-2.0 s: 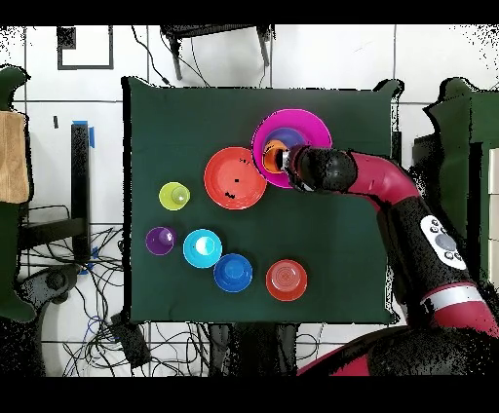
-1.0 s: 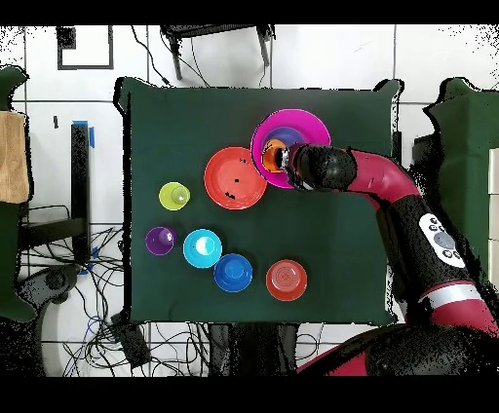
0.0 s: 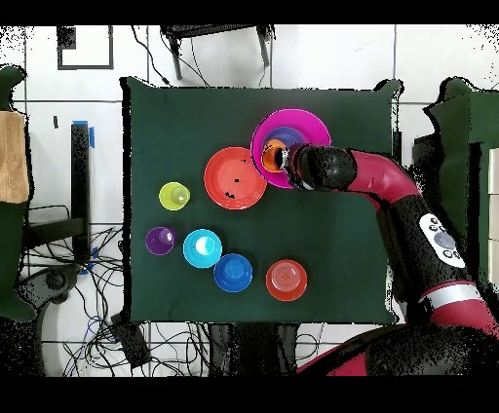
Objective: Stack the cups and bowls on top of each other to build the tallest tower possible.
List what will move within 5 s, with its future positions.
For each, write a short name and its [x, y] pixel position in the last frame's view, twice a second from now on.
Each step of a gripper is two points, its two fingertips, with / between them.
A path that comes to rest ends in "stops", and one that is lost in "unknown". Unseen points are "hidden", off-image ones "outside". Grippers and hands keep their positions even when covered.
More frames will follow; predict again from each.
orange cup: [276, 156] [276, 156] [279, 155] [280, 155] [281, 155] [284, 147] stops
gripper: [285, 154]/[285, 154] [285, 154]/[285, 154] [288, 154]/[288, 154] [289, 154]/[289, 154] [286, 150]/[300, 150] [289, 149]/[303, 149] [289, 149]/[303, 149] [290, 149]/[304, 149] [294, 147]/[309, 147] [299, 168]/[316, 168] [295, 188]/[314, 189]

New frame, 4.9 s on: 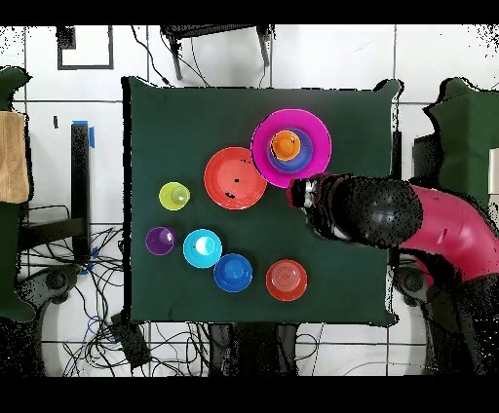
gripper: [302, 183]/[320, 184] [261, 179]/[281, 177] [220, 168]/[239, 167] [226, 186]/[243, 186] [240, 195]/[256, 196] [237, 199]/[253, 199] [235, 194]/[252, 194] [262, 190]/[280, 192] [270, 193]/[287, 195] [258, 194]/[274, 195] [249, 207]/[266, 207]

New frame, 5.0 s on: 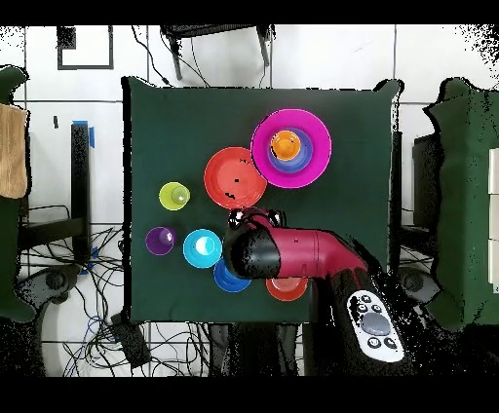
gripper: [250, 206]/[266, 207] [247, 212]/[263, 213] [246, 210]/[262, 210] [241, 206]/[257, 206] [235, 210]/[251, 211] [243, 209]/[259, 209] [266, 210]/[282, 210] [254, 219]/[269, 218] [238, 229]/[253, 227] [246, 231]/[262, 230] [243, 236]/[259, 235]

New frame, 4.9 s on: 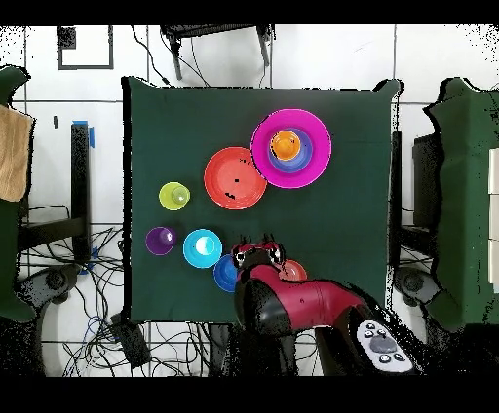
gripper: [242, 237]/[258, 236] [223, 246]/[238, 243] [224, 244]/[239, 241] [226, 244]/[240, 241] [231, 246]/[246, 245] [235, 251]/[250, 250] [231, 251]/[246, 250] [228, 246]/[241, 244] [230, 243]/[244, 241] [249, 244]/[264, 243] [246, 243]/[260, 242]

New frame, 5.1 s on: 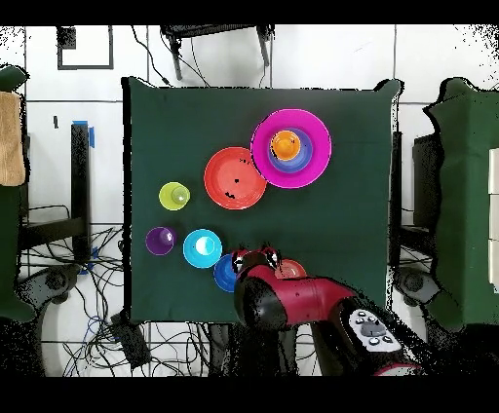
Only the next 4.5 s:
gripper: [243, 242]/[258, 241] [234, 235]/[249, 233] [242, 243]/[257, 241] [242, 253]/[258, 251] [243, 261]/[258, 259] [240, 264]/[255, 261] [244, 259]/[260, 257] [256, 240]/[272, 240] [257, 208]/[273, 207] [257, 191]/[273, 190]

